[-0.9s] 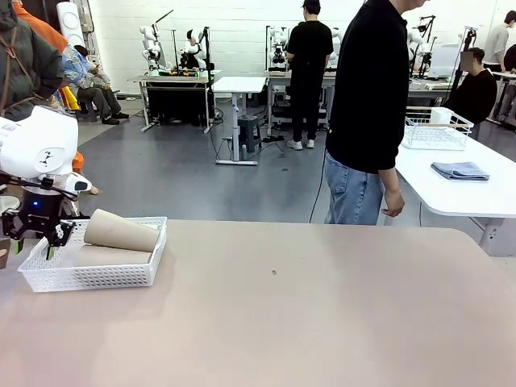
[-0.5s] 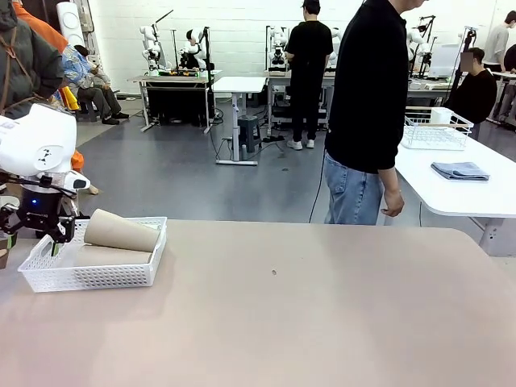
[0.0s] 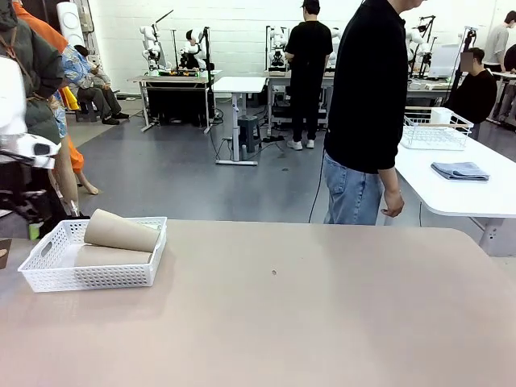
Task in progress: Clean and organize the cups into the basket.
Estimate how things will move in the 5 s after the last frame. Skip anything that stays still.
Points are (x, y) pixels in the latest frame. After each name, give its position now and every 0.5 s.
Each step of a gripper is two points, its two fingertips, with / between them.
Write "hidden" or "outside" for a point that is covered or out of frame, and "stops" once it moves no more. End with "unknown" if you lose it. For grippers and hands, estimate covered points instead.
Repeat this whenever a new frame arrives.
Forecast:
robot's left gripper: (34, 237)/outside outside outside outside outside outside outside outside outside outside outside

